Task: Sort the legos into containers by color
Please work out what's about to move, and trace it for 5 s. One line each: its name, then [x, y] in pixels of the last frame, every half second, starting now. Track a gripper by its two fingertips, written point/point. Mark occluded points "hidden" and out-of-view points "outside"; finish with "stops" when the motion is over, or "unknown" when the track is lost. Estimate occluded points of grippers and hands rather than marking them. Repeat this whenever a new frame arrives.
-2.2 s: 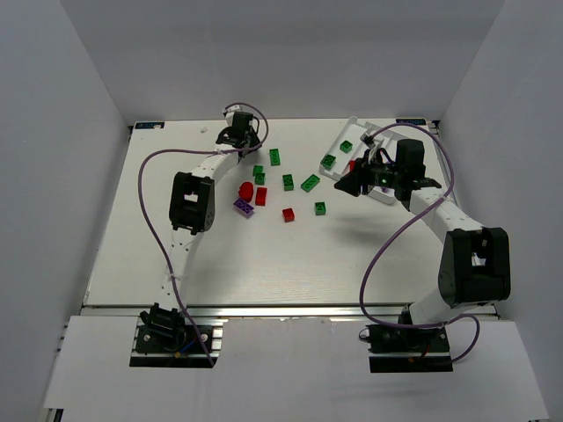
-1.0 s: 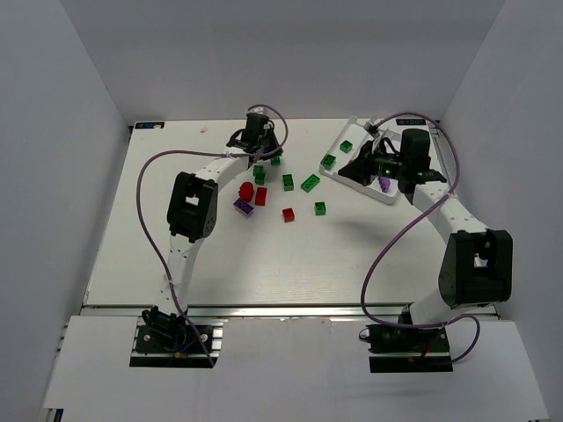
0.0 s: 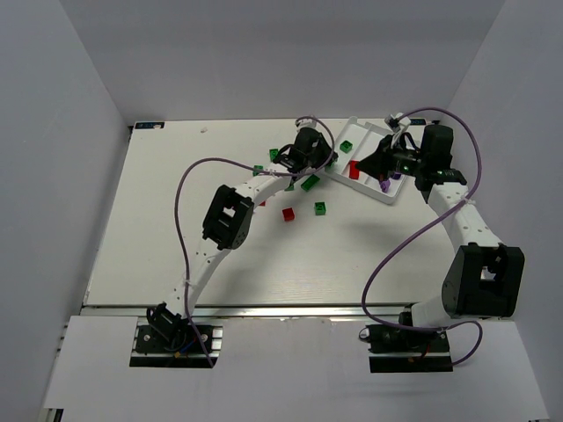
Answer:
robot's left gripper: [332, 157]/[336, 155] [330, 157]/[340, 153] [289, 127]/[289, 127] [206, 189]/[228, 177] [171, 221]/[191, 203] [167, 232]/[187, 213] [167, 235]/[186, 214] [181, 232]/[200, 213] [201, 223]/[221, 207] [208, 224]/[227, 208] [210, 223]/[228, 207]
robot's right gripper: [355, 164]/[355, 164] [352, 169]/[356, 165] [339, 190]/[344, 175] [281, 212]/[292, 195] [252, 230]/[266, 217] [240, 219]/[255, 206] [239, 213]/[244, 206] [267, 206]/[271, 198] [366, 175]/[375, 174] [391, 147]/[400, 147] [392, 149]/[408, 152]

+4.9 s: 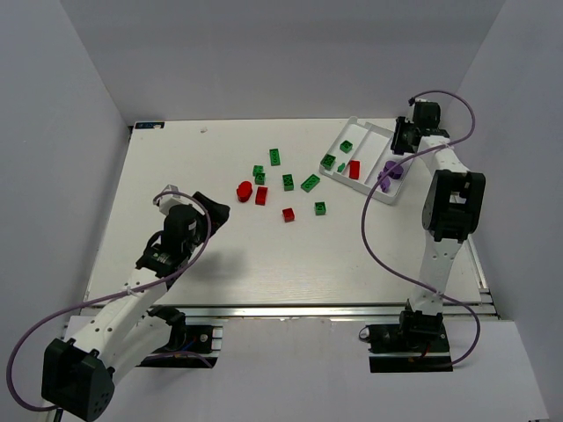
small red square lego: [289, 215] [289, 215] [289, 215] [289, 215] [289, 215] [289, 215] [289, 215] [289, 215] [296, 210] [319, 195] [355, 166]
robot's left gripper: [209, 223]/[227, 207] [219, 220]/[234, 207] [243, 203]/[257, 195] [275, 205]/[294, 200] [281, 206]/[300, 202] [282, 203]/[302, 200] [278, 206]/[297, 205] [278, 211]/[295, 210] [282, 211]/[291, 211] [314, 193]/[324, 192] [357, 158]/[365, 156]
robot's right gripper: [394, 146]/[403, 148] [384, 149]/[407, 152] [365, 153]/[366, 152] [361, 179]/[369, 172] [360, 185]/[368, 179] [360, 185]/[369, 179] [360, 184]/[369, 178] [360, 184]/[369, 178] [360, 184]/[369, 178] [365, 178]/[365, 178] [372, 175]/[372, 175]

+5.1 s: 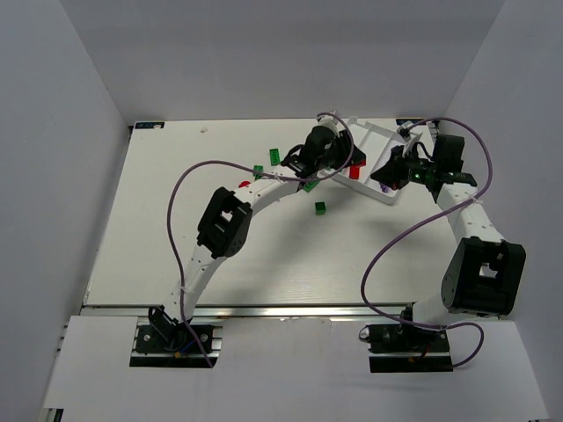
robot's left gripper: [356, 157]/[364, 156] [359, 158]/[366, 156] [359, 157]/[367, 155] [355, 160]/[367, 156] [305, 144]/[306, 144] [223, 210]/[243, 201] [213, 221]/[232, 209] [213, 222]/[233, 211] [214, 221]/[234, 210] [215, 222]/[235, 211] [218, 226]/[238, 215]
robot's right gripper: [372, 175]/[372, 175] [377, 174]/[377, 174] [378, 174]/[378, 174] [375, 177]/[380, 174] [354, 180]/[361, 173] [317, 197]/[334, 191] [313, 209]/[329, 205] [318, 209]/[327, 206] [322, 169]/[331, 165] [342, 142]/[350, 139] [346, 132]/[355, 131]

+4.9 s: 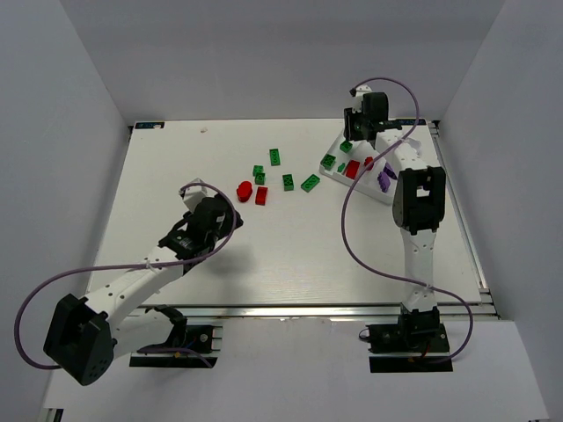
robot's left gripper: [217, 224]/[237, 214] [219, 226]/[239, 215] [220, 218]/[245, 206] [228, 197]/[254, 190] [234, 179]/[258, 176] [247, 172]/[266, 171] [254, 177]/[270, 177] [259, 178]/[268, 178] [286, 166]/[295, 165] [330, 151]/[337, 148] [335, 148]/[342, 145]
robot's right gripper: [346, 134]/[355, 133] [343, 136]/[359, 134] [333, 147]/[350, 136] [333, 175]/[343, 159] [338, 195]/[345, 185] [338, 198]/[345, 189] [337, 202]/[344, 193] [337, 203]/[344, 194] [359, 174]/[359, 174] [370, 166]/[370, 166] [371, 172]/[371, 172]

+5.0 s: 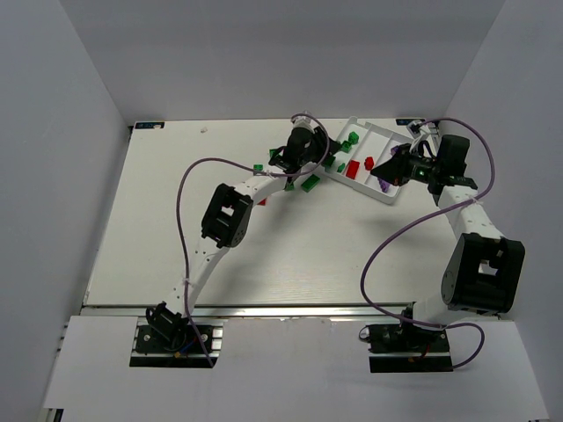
long green lego brick: [311, 183] [311, 183] [311, 183] [311, 183] [311, 183] [311, 183] [310, 183] [310, 186] [314, 196] [315, 200] [312, 193]
robot's left gripper: [333, 149]/[340, 146] [335, 148]/[348, 144] [316, 148]/[320, 147] [230, 175]/[254, 168] [211, 213]/[234, 202] [206, 222]/[228, 210] stops
robot's right gripper: [371, 170]/[371, 170] [370, 174]/[371, 174] [358, 180]/[362, 173] [315, 192]/[322, 172] [321, 190]/[311, 169] [320, 193]/[309, 175] [314, 189]/[307, 174] [312, 191]/[307, 183] [317, 203]/[310, 193] [318, 206]/[313, 199] [314, 205]/[311, 197]

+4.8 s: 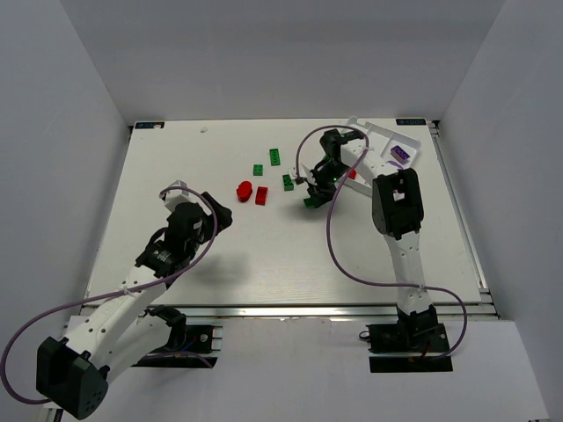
long green lego brick: [314, 201] [326, 171] [346, 137] [343, 143] [340, 147] hidden [340, 147] [340, 147] [340, 147] [340, 147] hidden
rounded red lego: [245, 192] [245, 192] [245, 192] [245, 192] [245, 192] [245, 192] [245, 192] [244, 192] [247, 191] [307, 160] [350, 154]
robot's left gripper: [207, 223]/[229, 210] [211, 222]/[232, 210] [213, 222]/[235, 210] [217, 224]/[238, 212] [236, 217]/[252, 209] [239, 200]/[257, 196] [234, 192]/[254, 193] [233, 189]/[250, 192] [240, 190]/[253, 191] [312, 155]/[323, 153] [354, 152]/[362, 149]
robot's right gripper: [315, 206]/[312, 199] [331, 152]/[336, 146] [345, 139]/[352, 136] [342, 142]/[354, 139] [338, 150]/[356, 140] [324, 162]/[330, 156] [320, 175]/[329, 167] [321, 179]/[330, 170] [328, 172]/[329, 171] [365, 149]/[365, 149] [380, 152]/[380, 152]

